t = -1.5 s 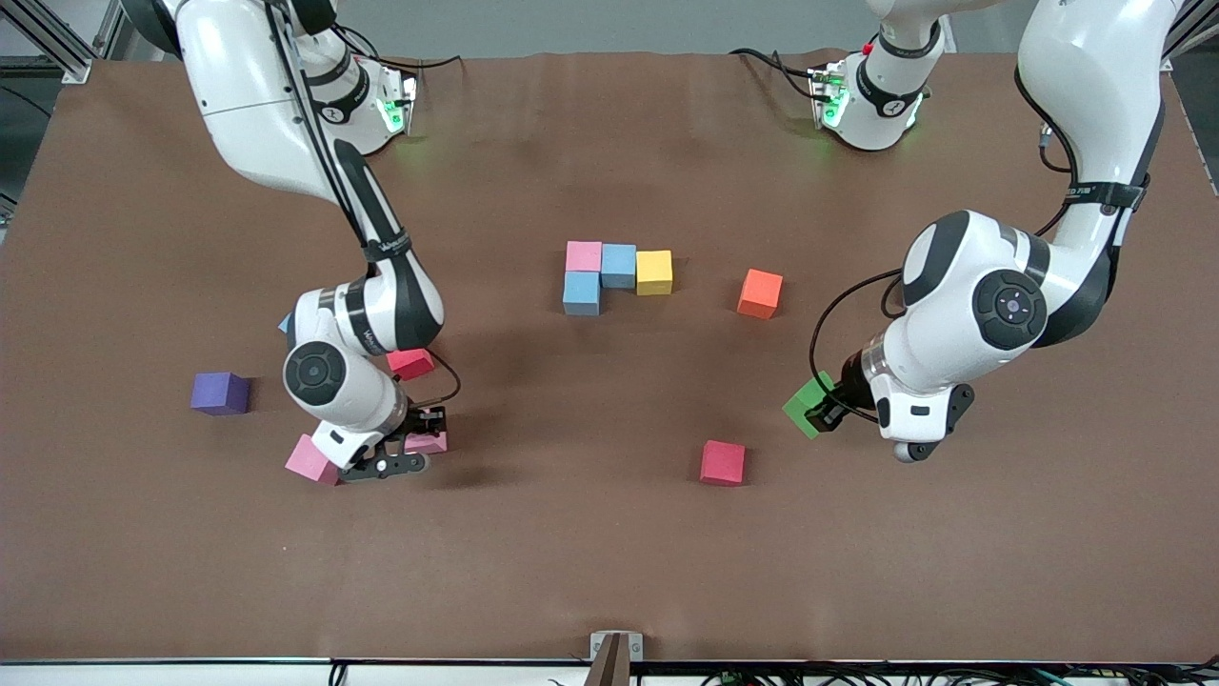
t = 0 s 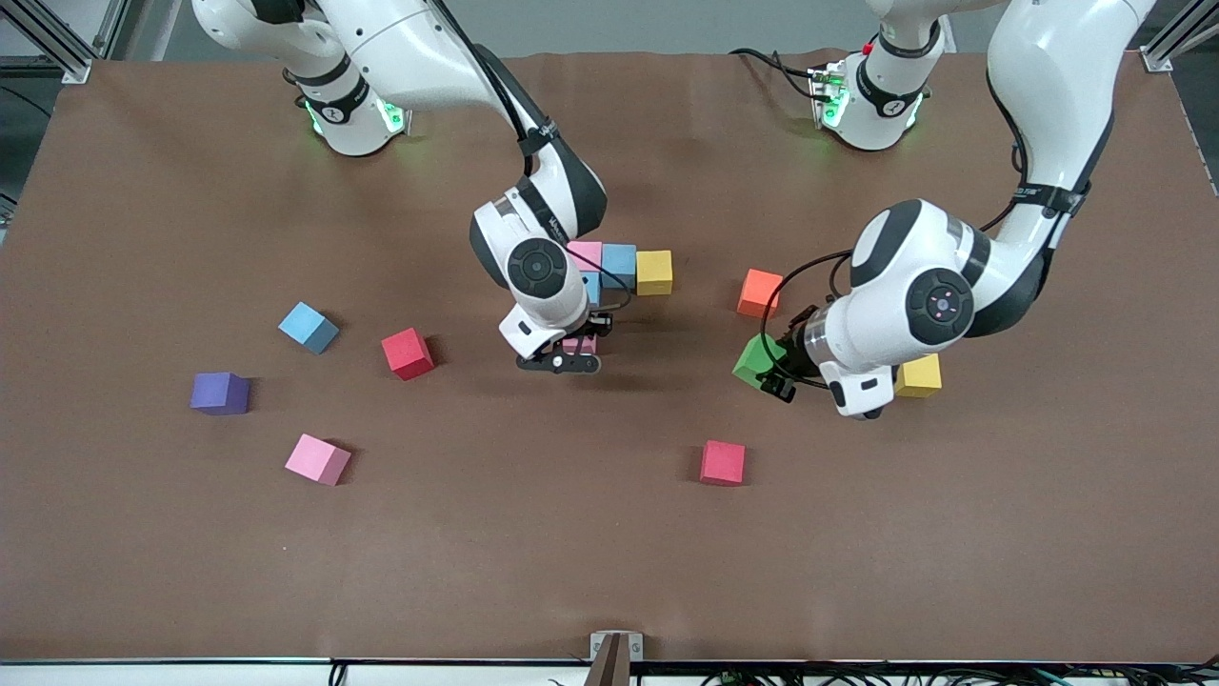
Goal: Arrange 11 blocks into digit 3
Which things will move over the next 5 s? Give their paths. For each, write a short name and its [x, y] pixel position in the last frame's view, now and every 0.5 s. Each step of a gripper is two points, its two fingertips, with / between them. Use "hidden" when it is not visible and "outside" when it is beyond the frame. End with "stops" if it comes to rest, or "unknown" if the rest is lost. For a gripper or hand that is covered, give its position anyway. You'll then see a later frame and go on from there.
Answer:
green block: [760, 362] [735, 352] [709, 342] [696, 338] [687, 336] [680, 335] [674, 334] stops
robot's left gripper: [761, 379]/[774, 350] [723, 369]/[729, 339] [714, 357]/[719, 327] [692, 350]/[696, 321] [689, 351]/[693, 322] [687, 350]/[691, 321] [677, 349]/[682, 321] stops

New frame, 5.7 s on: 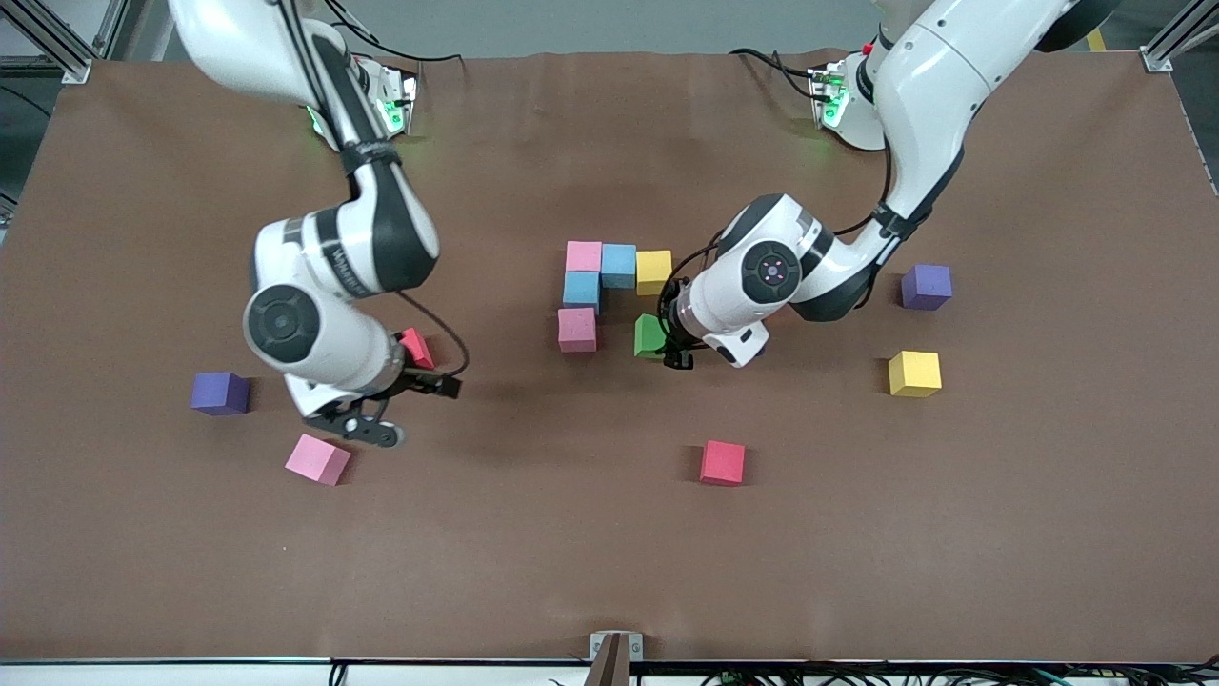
green block: [653, 337] [632, 332] [626, 331] [620, 330] stops
red block: [408, 353] [408, 353] [408, 353] [408, 353] [408, 353] [409, 355] [412, 362] [421, 387] [485, 392] [540, 396] [568, 385]
robot's left gripper: [660, 351]/[659, 323] [636, 345]/[634, 318] [628, 341]/[625, 315] [622, 340]/[620, 315] [619, 339]/[617, 314] [619, 339]/[617, 314] [617, 341]/[615, 316] [617, 344]/[615, 313] [622, 353]/[618, 307] [684, 361]/[684, 309] [791, 360]/[794, 310]
robot's right gripper: [391, 376]/[446, 390] [352, 377]/[405, 367] [373, 364]/[419, 341] [381, 364]/[425, 339] [381, 362]/[424, 338] [389, 358]/[420, 340] [393, 369]/[416, 356] [400, 384]/[427, 376] [471, 382]/[499, 378] [524, 387]/[551, 385] [558, 373]/[584, 372]

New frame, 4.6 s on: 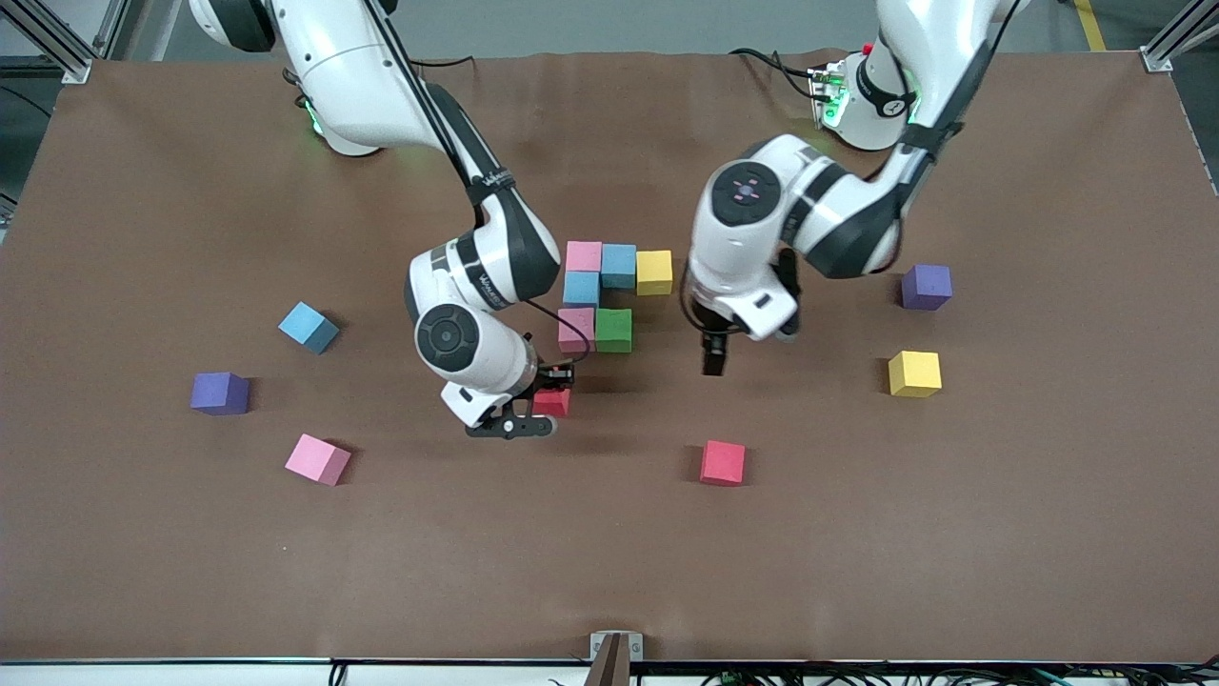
red block: [551, 396] [572, 383] [572, 376] [573, 370] stops
orange block: hidden [760, 293] [760, 293] [760, 293] [757, 298] [736, 312] [693, 328] [663, 330] [655, 328] stops
robot's left gripper: [709, 367]/[710, 314] [795, 351]/[799, 303] [771, 324]/[786, 280] [761, 317]/[775, 274] [754, 313]/[762, 283] [740, 333]/[741, 303] [692, 345]/[691, 314] [664, 344]/[662, 313] [657, 342]/[656, 311] stops
robot's right gripper: [534, 385]/[561, 384] [559, 372]/[585, 371] [563, 367]/[589, 367] [562, 363]/[588, 362] [562, 363]/[588, 362] [560, 362]/[586, 361] [556, 361]/[590, 360] [547, 356]/[597, 354] [484, 378]/[537, 384] [348, 424]/[398, 446] [286, 428]/[331, 457]

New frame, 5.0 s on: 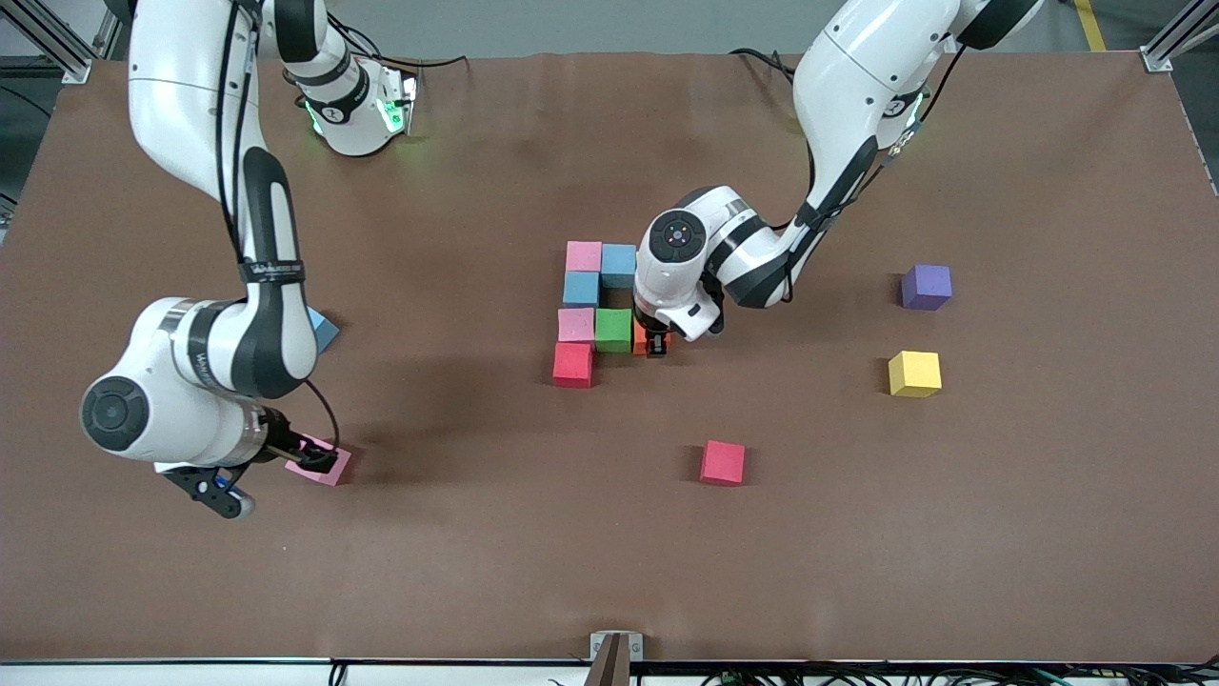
pink block: [318, 459] [318, 459] [318, 459] [318, 459] [319, 459] [321, 461] [367, 458] [485, 435] [545, 409] [569, 400] [574, 398]
robot's left gripper: [651, 348]/[650, 319] [650, 349]/[649, 319] [650, 350]/[649, 320] [650, 355]/[650, 312] [656, 355]/[656, 308] [700, 370]/[703, 319] [770, 452]/[774, 396] [749, 473]/[753, 419] [737, 478]/[740, 426] [731, 483]/[734, 431] [725, 486]/[729, 435]
robot's right gripper: [284, 429]/[329, 457] [258, 438]/[304, 463] [271, 451]/[316, 474] [290, 444]/[333, 467] [295, 447]/[336, 468] [303, 453]/[332, 465] [340, 454]/[370, 461] [472, 429]/[503, 426] [527, 404]/[557, 398] [555, 394]/[585, 391] [557, 396]/[586, 394]

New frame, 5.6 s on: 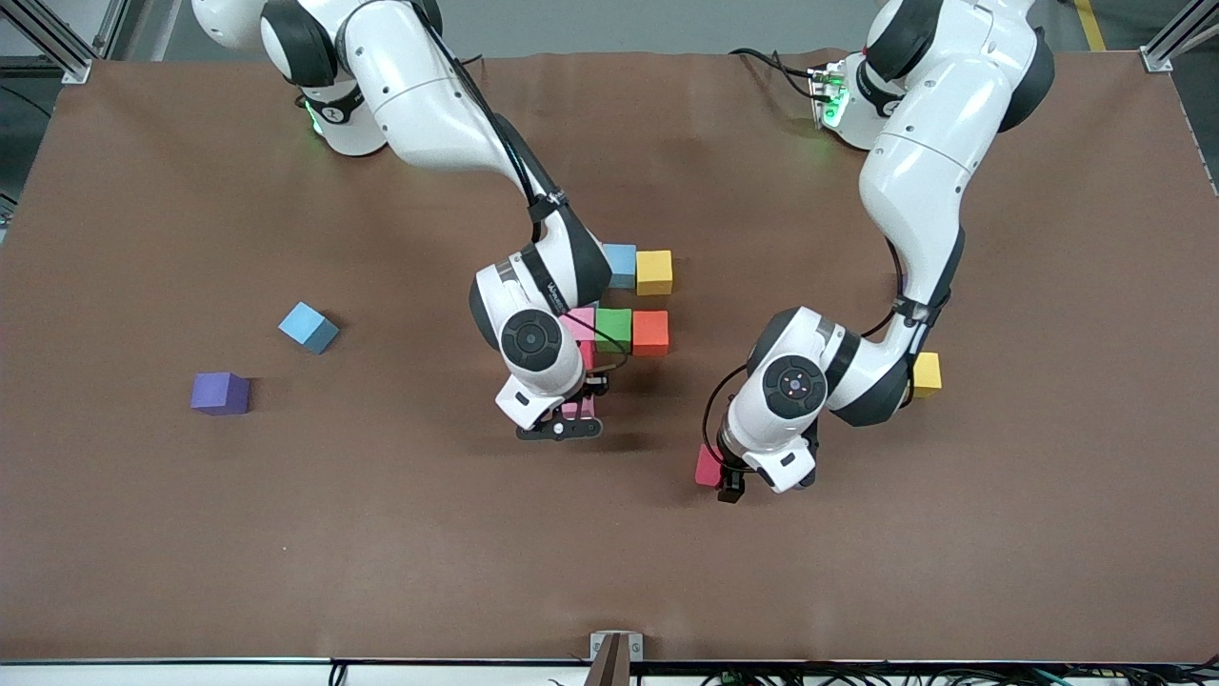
red block: [716, 467] [715, 464] [714, 459] [714, 459] [712, 459] [698, 452] [664, 424] [634, 400] [631, 397] stops
robot's left gripper: [721, 487]/[726, 436] [719, 486]/[724, 435] [720, 489]/[725, 438] [719, 488]/[723, 437] [716, 481]/[720, 444] [702, 471]/[705, 442] [651, 435]/[650, 407] [635, 413]/[632, 386] stops
robot's right gripper: [558, 395]/[587, 393] [560, 395]/[589, 393] [560, 394]/[592, 392] [554, 391]/[605, 388] [417, 408]/[477, 419] [260, 408]/[327, 423] [101, 355]/[175, 372] outside/[76, 305] [26, 305]/[104, 311] [37, 293]/[113, 299] [30, 284]/[107, 290]

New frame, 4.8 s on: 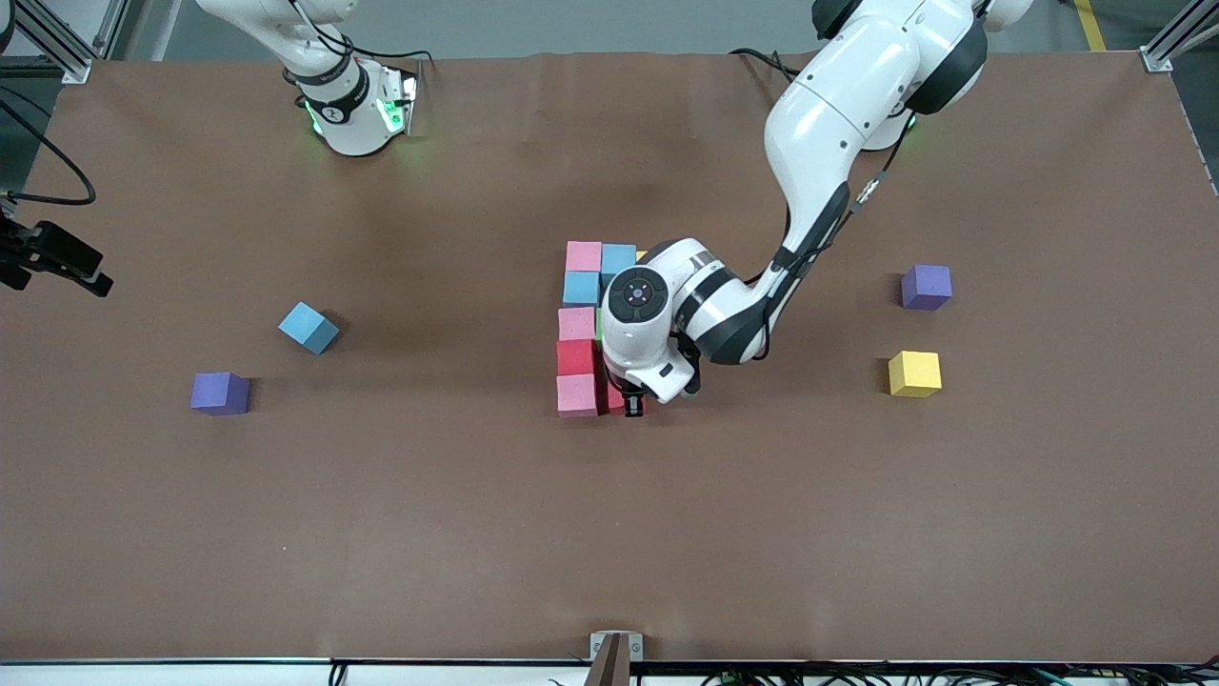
robot's left gripper: [631, 407]/[629, 380] [626, 408]/[626, 381] [623, 408]/[623, 381] [619, 409]/[619, 382] [617, 410]/[617, 383] [615, 409]/[614, 382] [614, 416]/[614, 373] [623, 417]/[623, 367] [735, 414]/[742, 359] [904, 403]/[930, 355] [960, 398]/[1003, 370]

